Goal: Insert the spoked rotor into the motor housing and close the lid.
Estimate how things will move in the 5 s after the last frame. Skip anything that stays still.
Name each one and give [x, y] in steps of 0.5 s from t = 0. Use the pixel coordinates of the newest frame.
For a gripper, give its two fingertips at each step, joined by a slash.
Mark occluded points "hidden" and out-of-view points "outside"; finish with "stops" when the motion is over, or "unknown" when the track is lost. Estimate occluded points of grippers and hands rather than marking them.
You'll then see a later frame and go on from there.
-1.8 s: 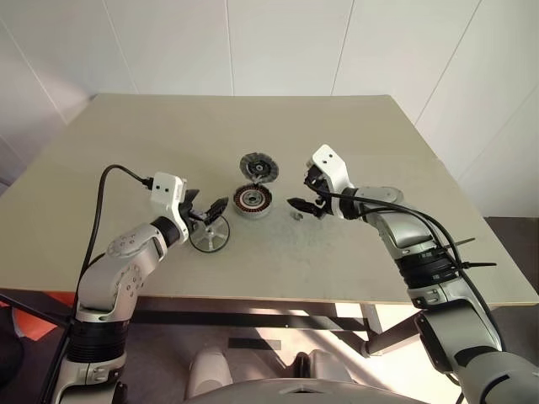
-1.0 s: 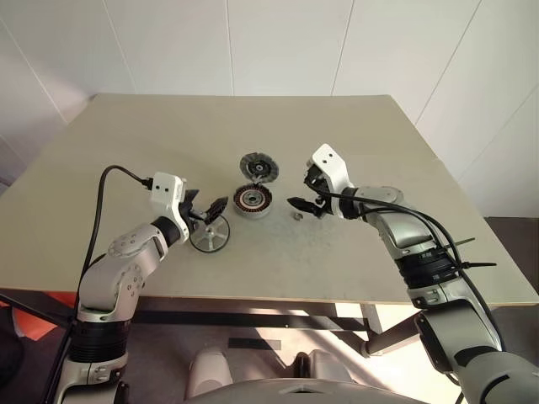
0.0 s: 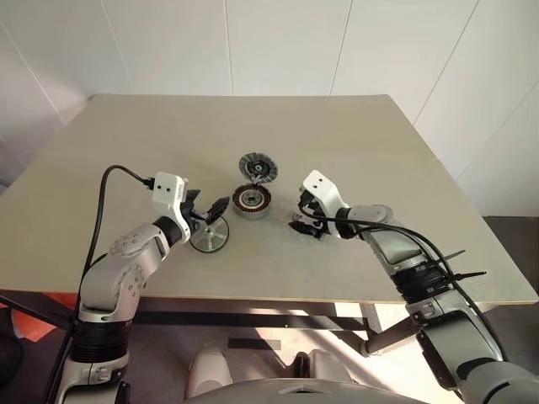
motor housing with copper coils: [253, 201] [253, 201] [253, 201] [253, 201] [253, 201] [253, 201] [253, 201] [253, 201] [253, 201] [260, 196] [271, 194]
dark round lid: [259, 167] [259, 167] [259, 167] [259, 167] [259, 167] [259, 167] [259, 167] [259, 167] [259, 167] [273, 170] [288, 173]
left gripper: [200, 190]/[230, 197] [200, 190]/[229, 197] [200, 189]/[229, 197] [200, 189]/[229, 197] [200, 189]/[228, 196] [199, 189]/[228, 196] [200, 188]/[228, 196] [184, 192]/[213, 202] [184, 197]/[214, 204] stops
right gripper: [288, 224]/[302, 201] [289, 223]/[299, 203] [290, 221]/[299, 203] [295, 217]/[302, 207] [309, 207]/[316, 199] [318, 202]/[324, 188] [291, 202]/[302, 182] [266, 215]/[273, 187] [264, 220]/[270, 189] [267, 215]/[272, 183] [274, 211]/[277, 180]

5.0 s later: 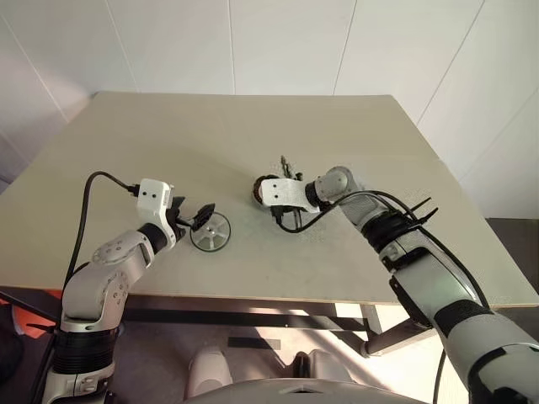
motor housing with copper coils: [271, 194] [276, 209] [280, 212] [281, 215] stops
dark round lid: [288, 173] [296, 189] [299, 191] [301, 193] hidden [298, 194] stops
left gripper: [185, 197]/[215, 204] [188, 198]/[217, 205] [188, 198]/[218, 205] [188, 199]/[218, 206] [188, 199]/[217, 207] [193, 199]/[222, 207] [198, 200]/[226, 207] stops
right gripper: [274, 211]/[277, 180] [286, 230]/[286, 194] [291, 233]/[291, 196] [292, 236]/[294, 199] [278, 224]/[273, 197] [298, 175]/[299, 157] [312, 174]/[320, 155] [312, 201]/[320, 180] [312, 207]/[320, 186] [312, 198]/[320, 180] [313, 184]/[319, 171]

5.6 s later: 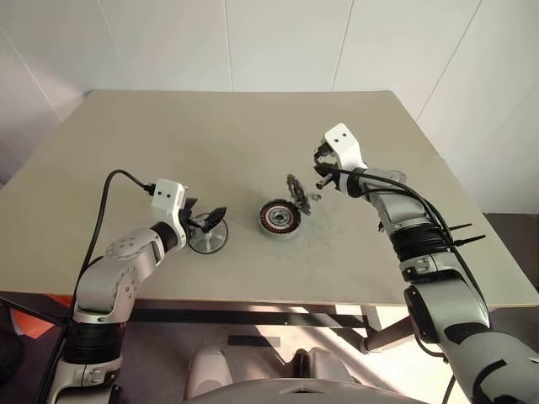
left gripper: [198, 199]/[227, 208] [200, 200]/[228, 209] [203, 202]/[231, 210] [204, 203]/[231, 212] [203, 206]/[231, 216] [203, 206]/[231, 216] [204, 206]/[232, 215] [204, 205]/[232, 214] [204, 205]/[232, 215] [203, 207]/[231, 217] [204, 209]/[232, 219]
right gripper: [313, 167]/[318, 160] [313, 163]/[318, 155] [311, 157]/[318, 149] [297, 197]/[305, 187] [294, 228]/[301, 209] [300, 224]/[304, 206] [305, 209]/[309, 196] [309, 193]/[315, 186] [308, 196]/[316, 185] [304, 202]/[315, 188] [303, 205]/[314, 190]

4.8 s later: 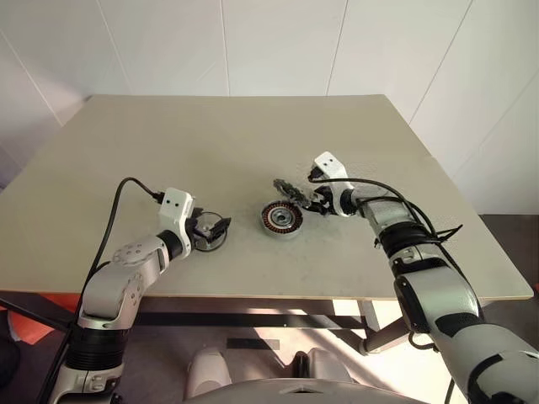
right gripper: [302, 206]/[315, 190] [305, 201]/[314, 191] [308, 195]/[314, 191] [300, 181]/[306, 176] [284, 175]/[288, 168] [276, 198]/[279, 190] [275, 213]/[279, 206] [277, 216]/[280, 209] [276, 217]/[280, 210] [275, 221]/[280, 214] [275, 216]/[280, 209]

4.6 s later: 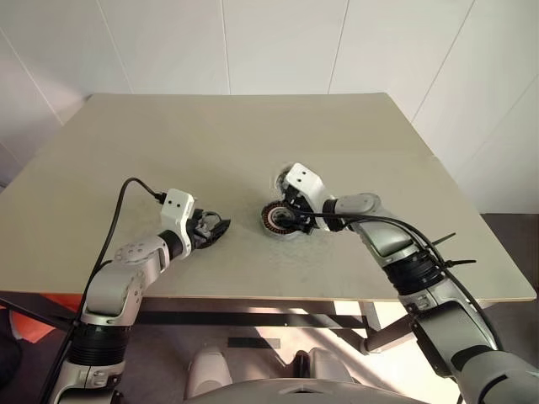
spoked rotor: [205, 230] [205, 230] [205, 230] [205, 230] [205, 230] [205, 230] [206, 229] [215, 228] [222, 228] [225, 225] [236, 200]
left gripper: [204, 210]/[231, 220] [203, 210]/[230, 221] [202, 211]/[229, 221] [202, 211]/[229, 221] [202, 211]/[229, 221] [188, 207]/[215, 215] [198, 220]/[211, 222] [218, 221]/[225, 223] [224, 219]/[229, 222] [219, 217]/[224, 220] [226, 192]/[231, 195]
right gripper: [275, 221]/[280, 215] [275, 215]/[280, 208] [277, 216]/[281, 209] [278, 217]/[281, 210] [280, 208]/[284, 202] [277, 215]/[280, 210] [268, 197]/[272, 193] [265, 190]/[269, 186] [267, 189]/[271, 185] [268, 186]/[272, 183] [271, 181]/[275, 178]

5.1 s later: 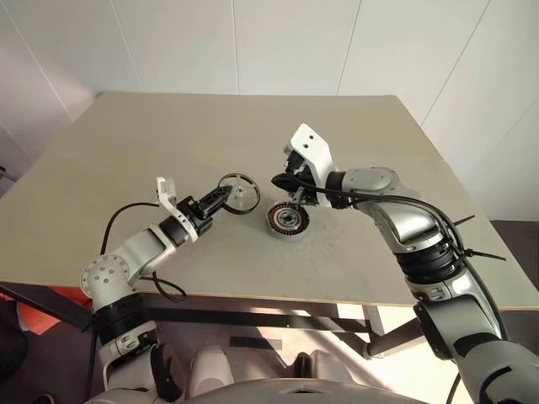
spoked rotor: [238, 194] [270, 199] [285, 207] [287, 212] stops
left gripper: [227, 186]/[232, 189] [259, 190]/[263, 193] [276, 196]/[280, 200] [279, 198]/[283, 203] [269, 200]/[274, 205] [243, 204]/[248, 205] [230, 200]/[237, 202] [216, 203]/[231, 207] [214, 204]/[230, 209] stops
right gripper: [271, 180]/[275, 177] [275, 176]/[279, 173] [276, 176]/[281, 172] [278, 177]/[282, 174] [278, 184]/[282, 181] [276, 203]/[280, 199] [286, 218]/[289, 213] [306, 223]/[309, 212] [306, 230]/[308, 214] [303, 237]/[305, 214] [300, 236]/[301, 207]

